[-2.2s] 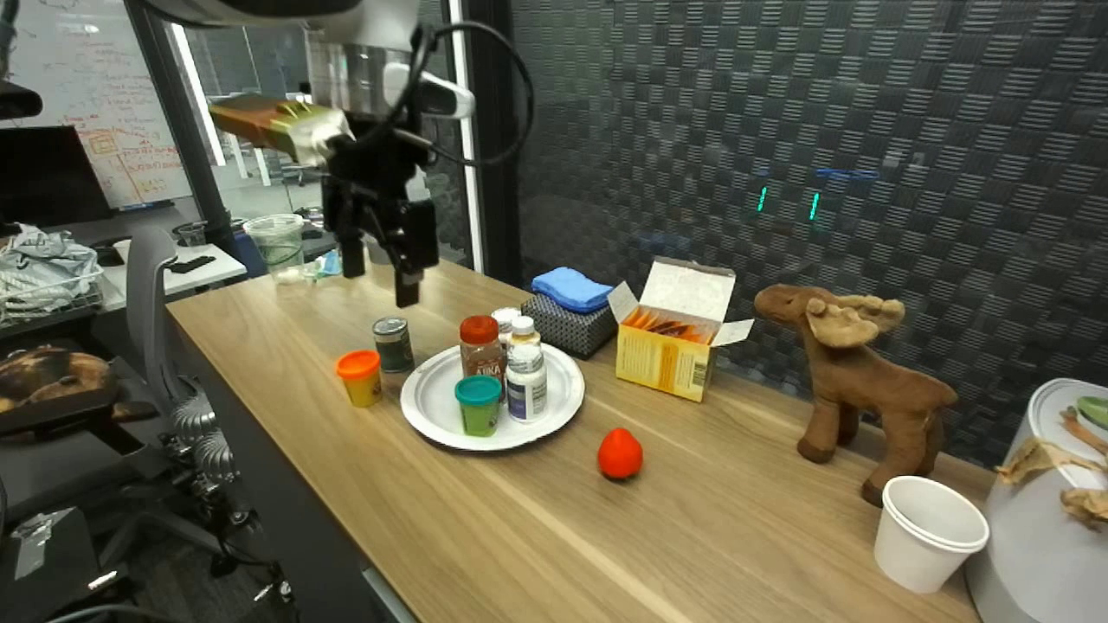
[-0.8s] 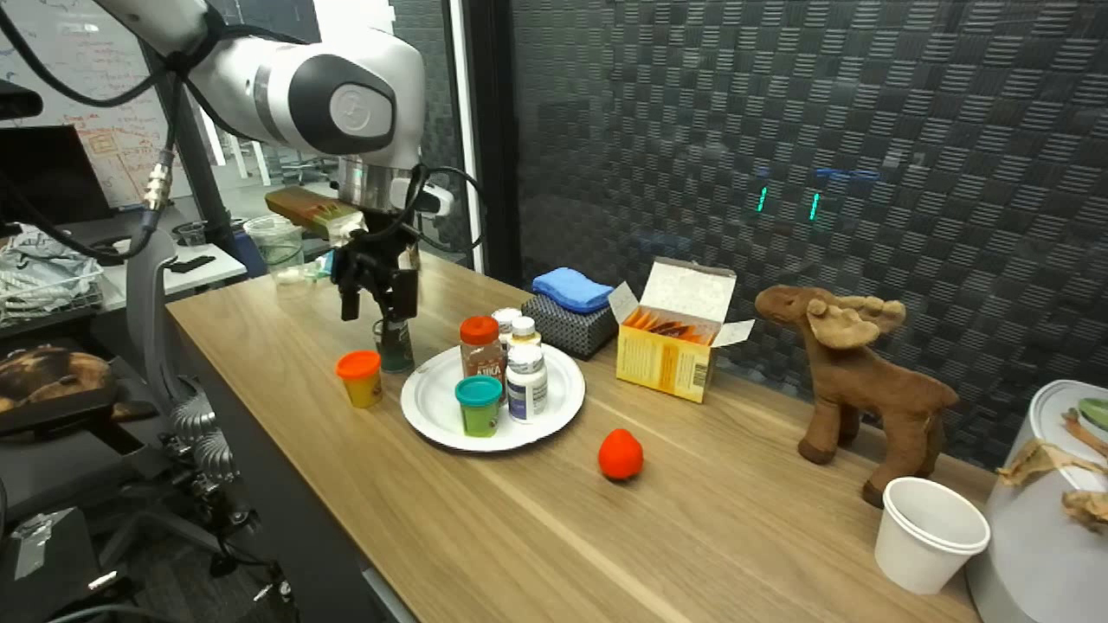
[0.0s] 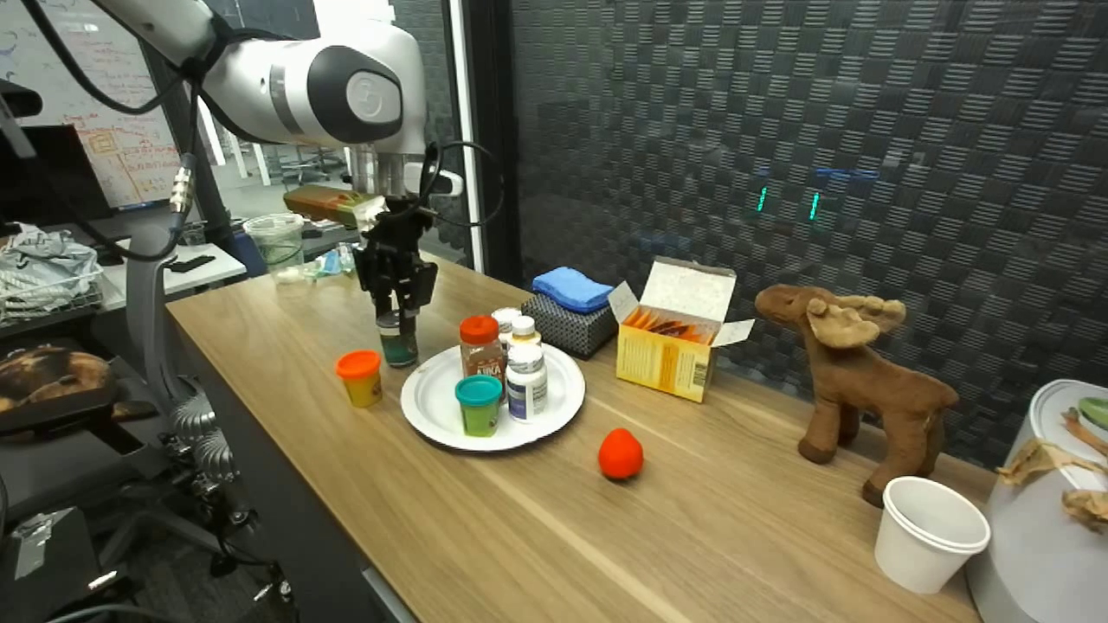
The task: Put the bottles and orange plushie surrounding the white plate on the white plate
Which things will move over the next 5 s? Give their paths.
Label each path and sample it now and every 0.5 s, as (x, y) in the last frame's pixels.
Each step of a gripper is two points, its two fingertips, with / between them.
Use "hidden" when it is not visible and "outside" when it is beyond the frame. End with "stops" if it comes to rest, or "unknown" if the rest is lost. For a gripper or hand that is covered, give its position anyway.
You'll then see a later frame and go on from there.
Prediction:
small green can with grey top: (398, 339) (419, 310) (429, 336) (436, 350) (452, 355) (460, 355) stops
gripper: (408, 333)/(387, 325) (423, 305)/(407, 297) (432, 327)/(423, 321) (441, 339)/(433, 332) (459, 347)/(452, 336) (464, 342)/(460, 329) (458, 310)/(448, 289) (398, 234)/(385, 218) (330, 290)/(325, 270) (335, 342)/(331, 313) (349, 365)/(343, 328)

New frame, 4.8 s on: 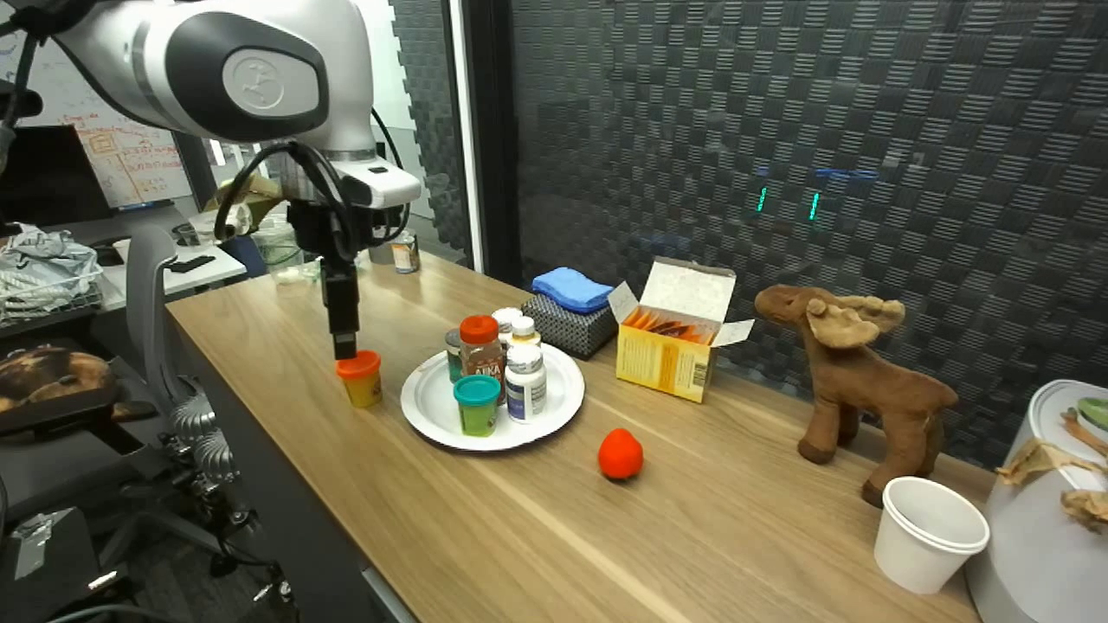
yellow tub with orange lid: (360, 377) (360, 377) (360, 377) (363, 377) (375, 365) (395, 361) (420, 375) (435, 382) (452, 378) (459, 373) (459, 372)
gripper: (347, 355)/(342, 321) (346, 379)/(339, 341) (356, 380)/(349, 349) (362, 375)/(356, 353) (368, 362)/(362, 340) (389, 362)/(384, 338) (421, 371)/(417, 345) (430, 383)/(426, 356) (449, 378)/(445, 352) (457, 373)/(452, 348) (445, 372)/(439, 339)

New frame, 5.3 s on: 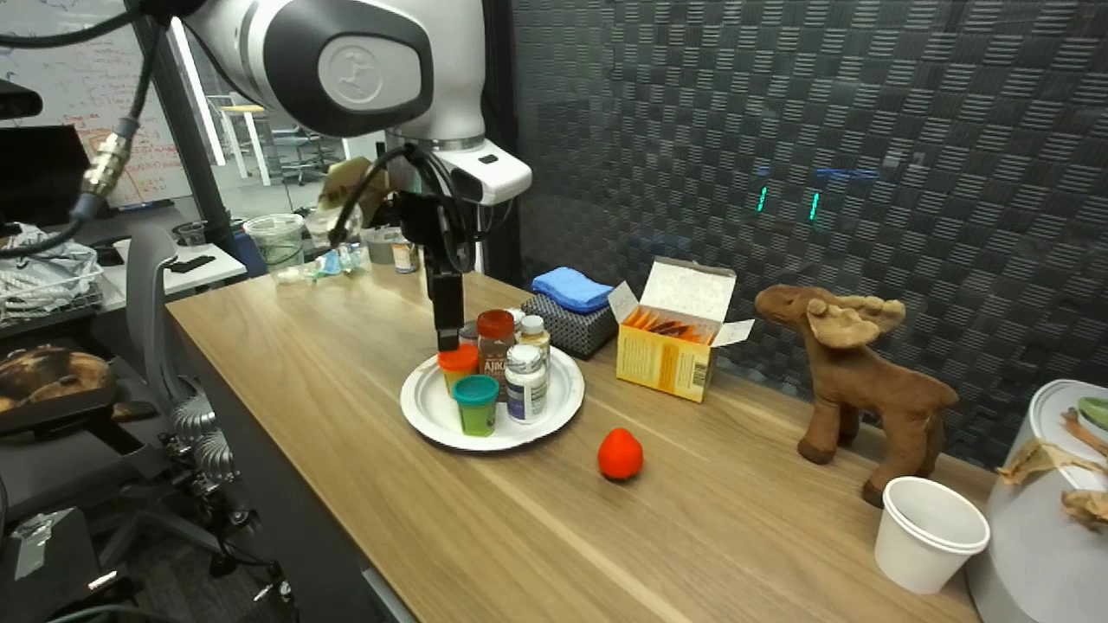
round orange-red plushie: (620, 453) (620, 453) (620, 453) (620, 453) (620, 453) (618, 451) (585, 356) (525, 256) (411, 245) (370, 308) (377, 356)
gripper: (449, 350)/(441, 308) (502, 393)/(507, 338) (567, 459)/(583, 387) (588, 483)/(602, 412) (602, 490)/(614, 422) (608, 474)/(614, 437) (606, 406)/(610, 373) (519, 267)/(521, 243) (399, 261)/(405, 238) (358, 330)/(366, 304) (365, 380)/(373, 353)

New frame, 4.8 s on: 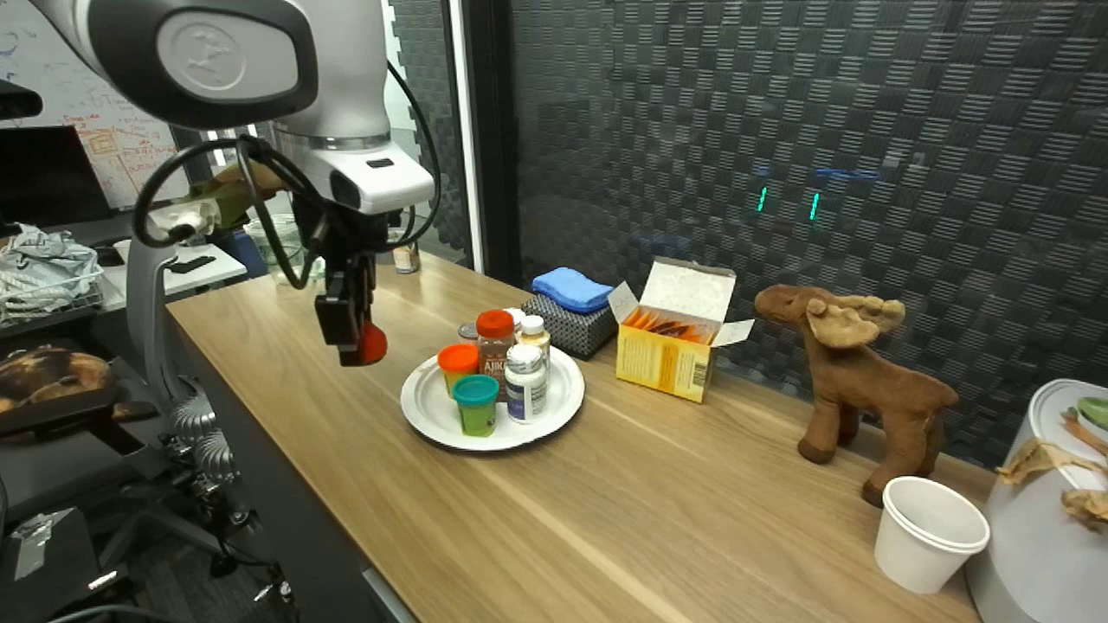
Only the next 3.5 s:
round orange-red plushie: (364, 343) (398, 375) (416, 383) (432, 390) (439, 399) stops
gripper: (354, 362)/(362, 336) (387, 398)/(395, 369) (413, 407)/(419, 379) (427, 409)/(431, 381) (428, 387)/(430, 339) (401, 295)/(395, 258) (300, 197)/(274, 177) (263, 156)/(222, 136)

